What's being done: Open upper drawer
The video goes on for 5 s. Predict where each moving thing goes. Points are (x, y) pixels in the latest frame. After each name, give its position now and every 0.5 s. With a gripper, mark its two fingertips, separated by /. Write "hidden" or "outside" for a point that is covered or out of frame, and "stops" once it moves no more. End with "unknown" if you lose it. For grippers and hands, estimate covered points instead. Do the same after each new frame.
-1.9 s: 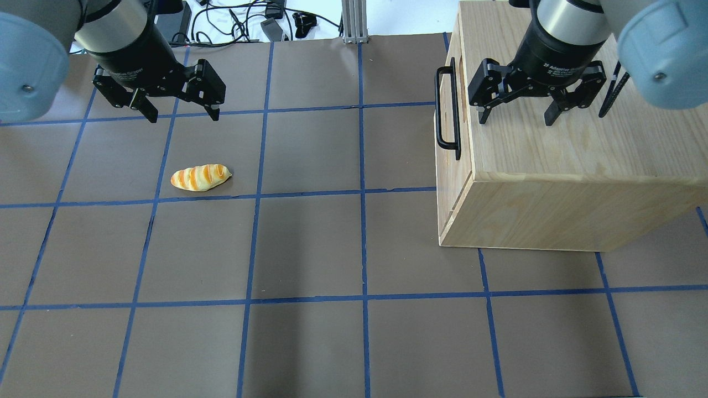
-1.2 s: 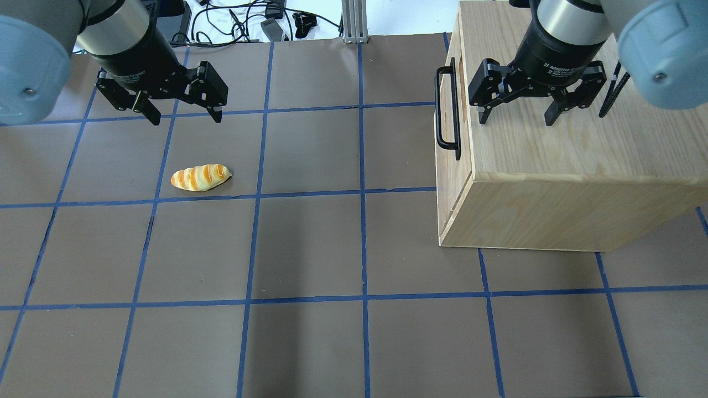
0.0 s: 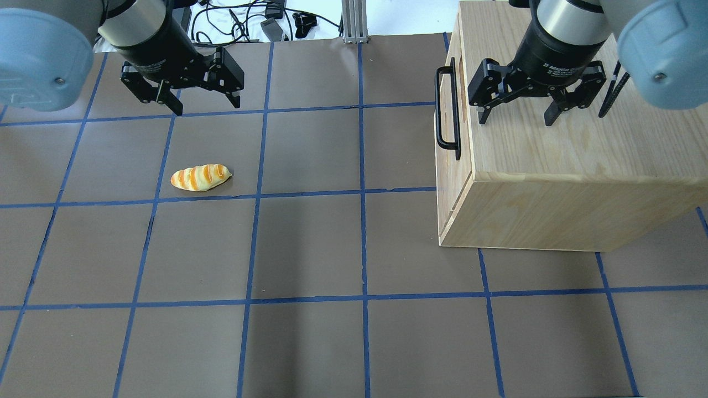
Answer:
robot's left gripper: (182, 111)/(235, 104) (249, 100)/(300, 89) (312, 91)/(361, 78) (352, 92)/(401, 80) (375, 106)/(423, 94) (391, 115)/(440, 102) (393, 119)/(442, 106) (398, 123)/(446, 112) (398, 125)/(446, 113) (399, 126)/(446, 114) (392, 124)/(439, 114)

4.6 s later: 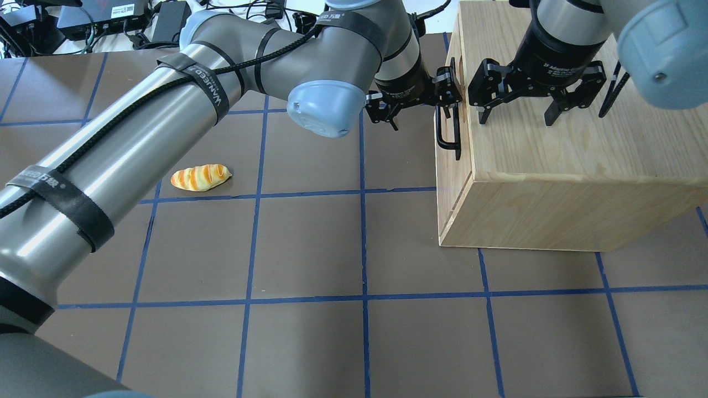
wooden upper drawer with black handle: (535, 113) (532, 113) (528, 113) (522, 113) (513, 113) (504, 113) (495, 113) (484, 113) (470, 113) (461, 113) (450, 113)
robot's left gripper: (398, 126)/(445, 115) (389, 123)/(435, 113) (386, 121)/(432, 112) (382, 119)/(429, 110) (376, 117)/(423, 109) (365, 113)/(411, 105) (353, 110)/(399, 102) (345, 108)/(391, 101) (331, 105)/(377, 99) (323, 102)/(369, 96) (313, 101)/(358, 95)

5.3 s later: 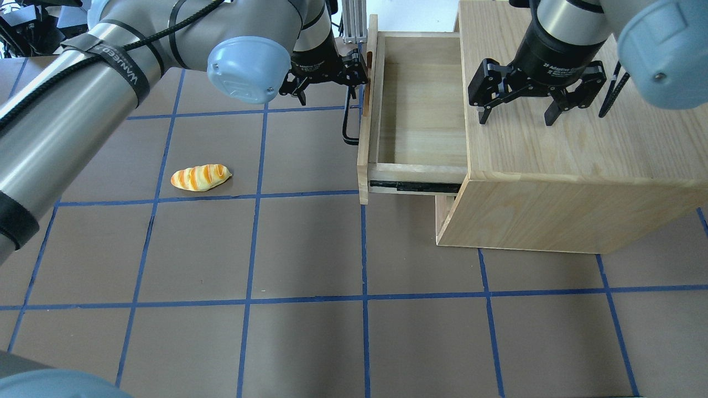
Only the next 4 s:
robot's left gripper: (305, 101)/(351, 94) (298, 101)/(344, 95) (294, 98)/(341, 92) (273, 90)/(323, 84) (195, 81)/(249, 78) (145, 89)/(201, 89) (136, 105)/(193, 104) stops

